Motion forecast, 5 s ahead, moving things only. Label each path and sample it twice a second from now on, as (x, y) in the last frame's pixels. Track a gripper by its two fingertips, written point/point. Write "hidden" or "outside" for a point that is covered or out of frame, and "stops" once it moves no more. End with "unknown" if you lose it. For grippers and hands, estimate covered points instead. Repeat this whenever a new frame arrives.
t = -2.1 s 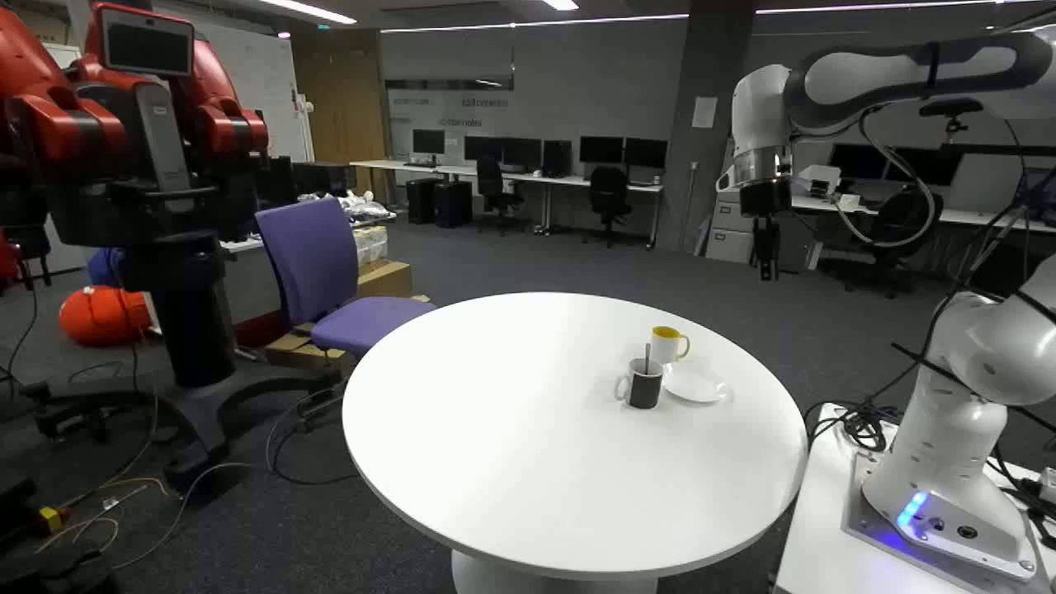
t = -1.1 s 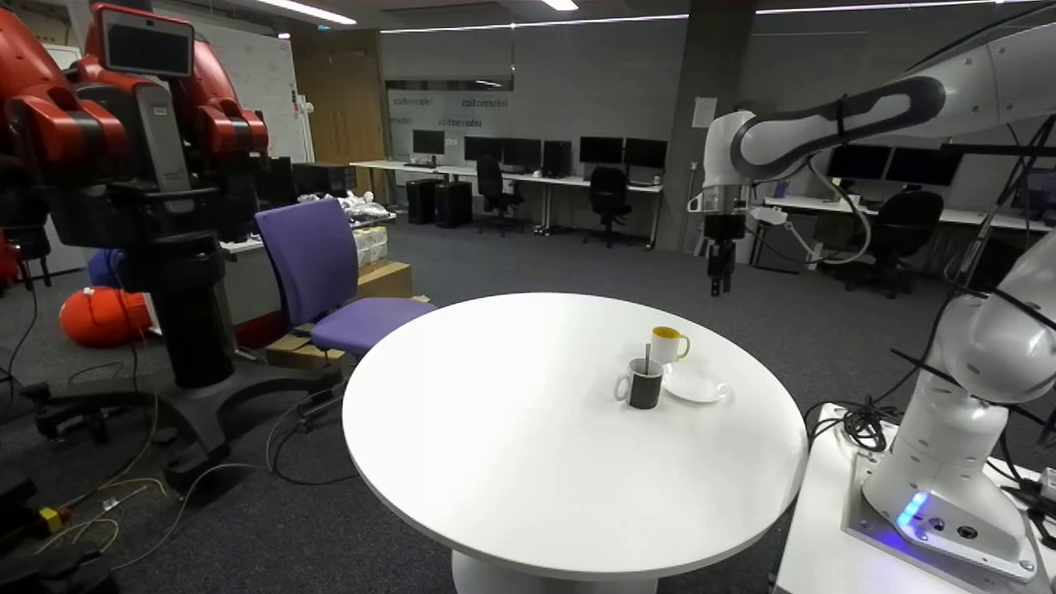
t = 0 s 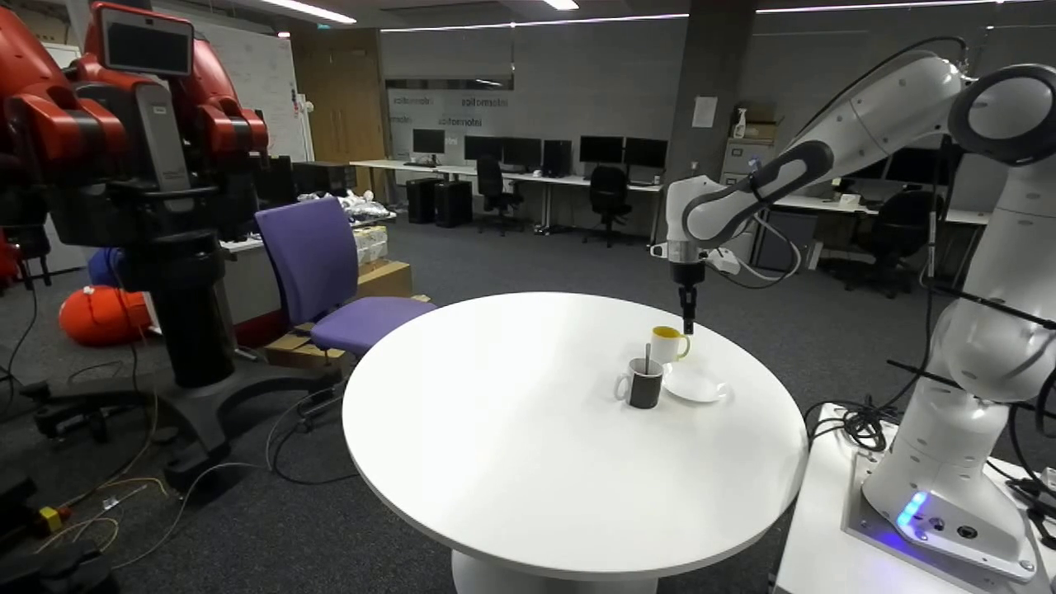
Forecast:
gripper: (686, 319)/(688, 333) (685, 319)/(687, 333) (673, 322)/(674, 337) (655, 327)/(660, 343) (638, 330)/(645, 347) (636, 329)/(642, 346) (641, 334)/(646, 351) (648, 339)/(653, 356) stops

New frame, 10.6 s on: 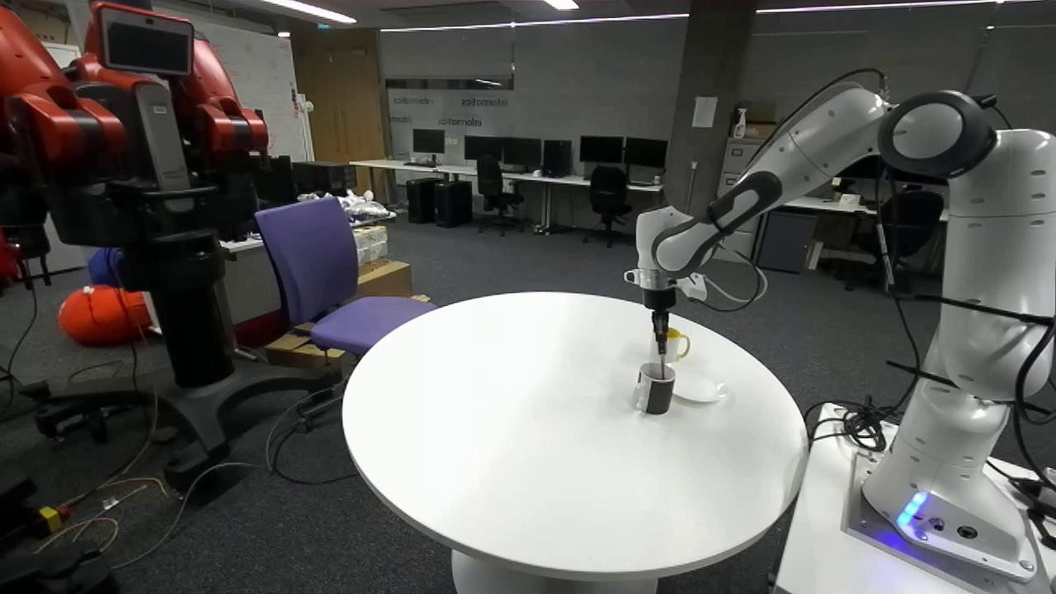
metal spoon: (663, 373) (658, 371) (652, 375) (646, 376) (641, 379) (642, 381) (648, 379) (654, 377) stops
gripper: (662, 353)/(662, 353) (657, 351)/(657, 351) (650, 355)/(650, 356) (643, 356)/(643, 356) (640, 359)/(640, 360) (640, 362)/(640, 362) (647, 359)/(647, 360) (653, 358)/(653, 358) stops

